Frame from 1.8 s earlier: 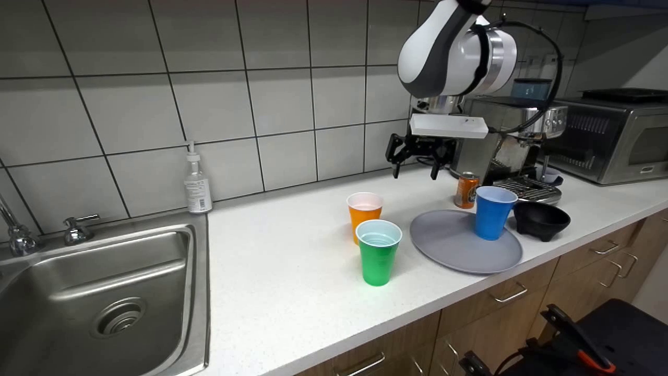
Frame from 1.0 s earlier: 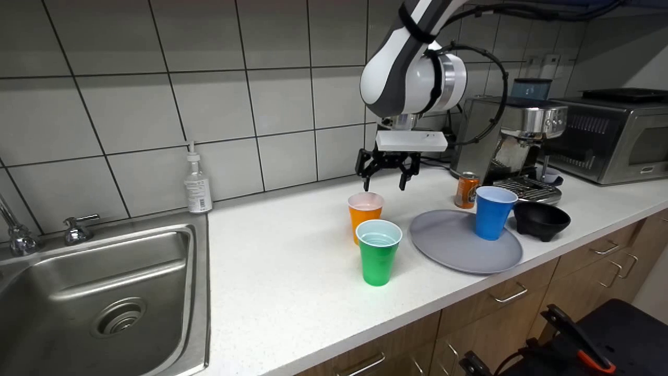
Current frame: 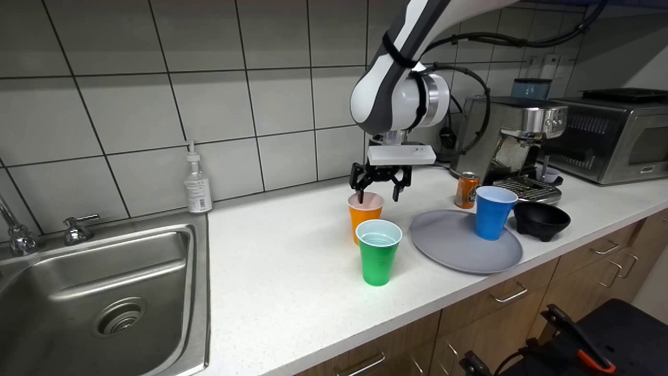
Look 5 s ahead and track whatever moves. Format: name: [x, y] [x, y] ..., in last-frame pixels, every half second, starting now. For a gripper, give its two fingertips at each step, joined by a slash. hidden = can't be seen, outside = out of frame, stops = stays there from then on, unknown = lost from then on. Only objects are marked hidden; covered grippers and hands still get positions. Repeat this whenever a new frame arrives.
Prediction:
orange plastic cup: [365, 218] [365, 218] [359, 216] [360, 215] [369, 207] [386, 201] [406, 202] [426, 203] [436, 206] [440, 208] [443, 210]
gripper: [393, 200]/[362, 203] [388, 201]/[365, 204] [378, 204]/[373, 205] [374, 203]/[372, 203] [383, 196]/[382, 196] [404, 193]/[402, 193] [422, 195]/[421, 194] [445, 194]/[443, 193] [455, 197]/[453, 197] [456, 201]/[454, 201] [464, 201]/[446, 197]

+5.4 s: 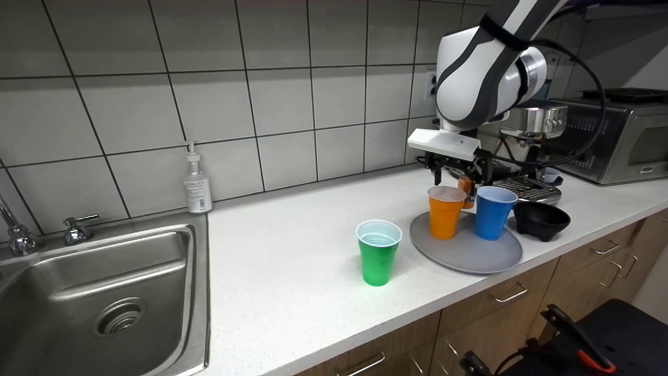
green plastic cup: [378, 252] [378, 252] [378, 252] [378, 252] [378, 252] [378, 252] [378, 252] [378, 252] [371, 249] [372, 245] [377, 234]
gripper: [472, 194]/[439, 185] [462, 193]/[424, 184] [442, 197]/[402, 191] [429, 204]/[387, 202] [429, 214]/[386, 216] [428, 219]/[385, 224] [422, 226]/[380, 231] [411, 231]/[374, 235] [395, 233]/[382, 235] [389, 229]/[387, 229] [393, 218]/[391, 218]

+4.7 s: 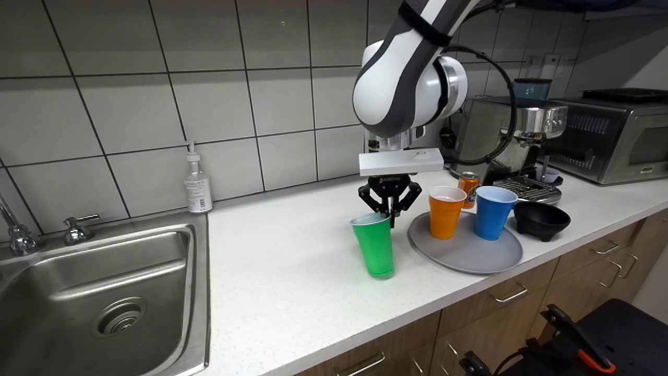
green plastic cup: [375, 243] [386, 232] [407, 228] [431, 224] [450, 226] [462, 228] [463, 232] [463, 233] [463, 233] [468, 236] [471, 237]
gripper: [391, 226]/[389, 226] [400, 213]/[398, 213] [425, 212]/[423, 212] [449, 209]/[447, 209] [466, 209]/[464, 210] [478, 211]/[476, 211] [480, 217]/[478, 217] [480, 216]/[478, 217] [480, 217]/[478, 217] [486, 219]/[474, 220] [500, 217]/[466, 222]

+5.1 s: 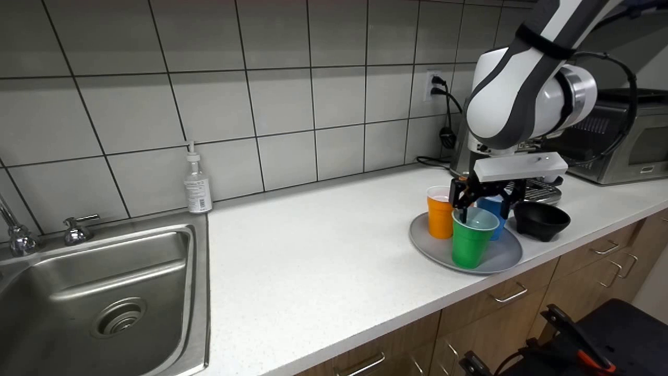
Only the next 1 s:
gripper: [501, 217]/[465, 222] [504, 211]/[465, 216] [500, 197]/[462, 201]

